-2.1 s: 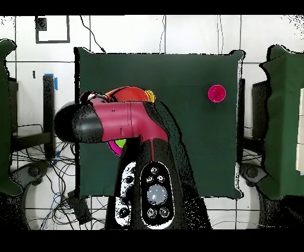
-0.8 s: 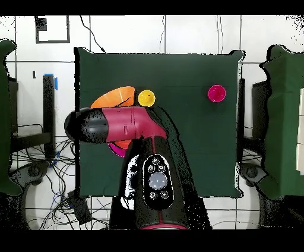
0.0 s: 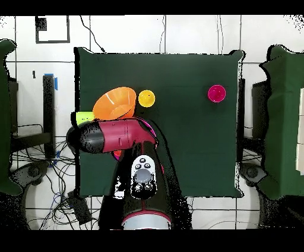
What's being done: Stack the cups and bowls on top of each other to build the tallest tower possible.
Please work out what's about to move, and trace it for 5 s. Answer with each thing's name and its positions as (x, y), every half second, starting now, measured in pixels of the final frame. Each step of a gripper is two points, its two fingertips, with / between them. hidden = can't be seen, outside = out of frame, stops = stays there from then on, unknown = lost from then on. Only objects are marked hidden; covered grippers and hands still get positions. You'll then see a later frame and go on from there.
gripper: (112, 128)/(112, 128) (111, 133)/(111, 133) (111, 133)/(111, 133) (113, 133)/(113, 133) (120, 131)/(120, 131) (122, 131)/(122, 132) (118, 131)/(127, 135) (117, 130)/(126, 135) (111, 124)/(121, 129) (105, 122)/(115, 128) (104, 114)/(114, 120)

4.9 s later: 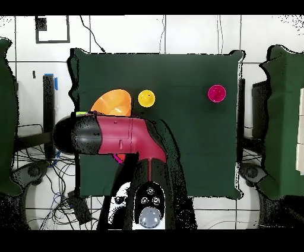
gripper: (104, 119)/(114, 125) (106, 103)/(115, 109) (113, 92)/(122, 98) (121, 89)/(130, 96) (118, 80)/(128, 88) (115, 61)/(127, 69) (123, 48)/(134, 56) (134, 52)/(143, 59) (140, 51)/(150, 57) (149, 46)/(158, 52) (153, 45)/(162, 51)

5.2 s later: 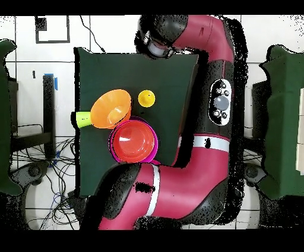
gripper: (152, 47)/(161, 53) (146, 50)/(155, 55) (141, 49)/(151, 54) (140, 51)/(150, 56) (138, 60)/(148, 65) (138, 68)/(147, 73) (140, 70)/(149, 75) (141, 66)/(150, 70) (141, 67)/(150, 71) (139, 77)/(148, 82) (140, 84)/(148, 88)

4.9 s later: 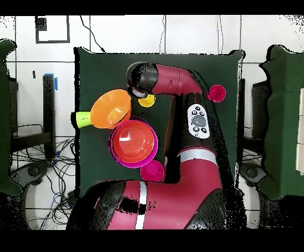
yellow cup: (147, 98) (147, 98) (147, 98) (147, 98) hidden hidden hidden hidden hidden (150, 92) (150, 84)
gripper: (139, 83)/(148, 87) (141, 86)/(149, 90) (140, 87)/(149, 91) (137, 89)/(145, 93) (135, 95)/(144, 99) (140, 97)/(141, 97) (143, 96)/(143, 96) (144, 95)/(144, 95) (144, 91)/(144, 91) (143, 87)/(143, 87) (141, 78)/(141, 78)

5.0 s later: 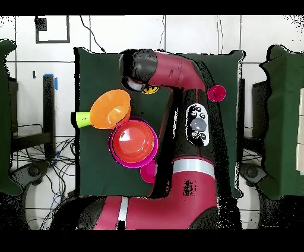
yellow cup: (150, 84) (148, 80) (145, 77) (139, 78) (139, 88) hidden hidden hidden hidden (140, 126) (139, 130)
gripper: (141, 79)/(141, 79) (139, 74)/(139, 74) (135, 71)/(135, 71) (129, 70)/(129, 70) (127, 82)/(127, 82) (130, 91)/(130, 91) (133, 102)/(133, 102) (134, 115)/(134, 115) (134, 118)/(134, 118) (133, 118)/(133, 118) (134, 122)/(134, 122)

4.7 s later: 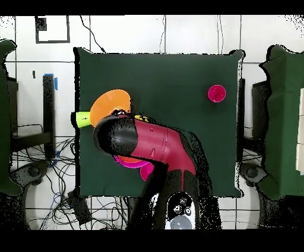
yellow cup: (140, 126) (139, 132) (134, 138) (130, 141) (129, 143) (130, 146) (130, 146) (129, 144) (128, 145) (135, 141) (140, 140)
gripper: (133, 119)/(133, 119) (133, 126)/(133, 126) (128, 132)/(128, 132) (122, 135)/(122, 135) (122, 137)/(122, 137) (122, 141)/(122, 141) (119, 143)/(126, 146) (118, 143)/(127, 148) (117, 143)/(126, 148) (115, 145)/(125, 150) (115, 146)/(125, 152)

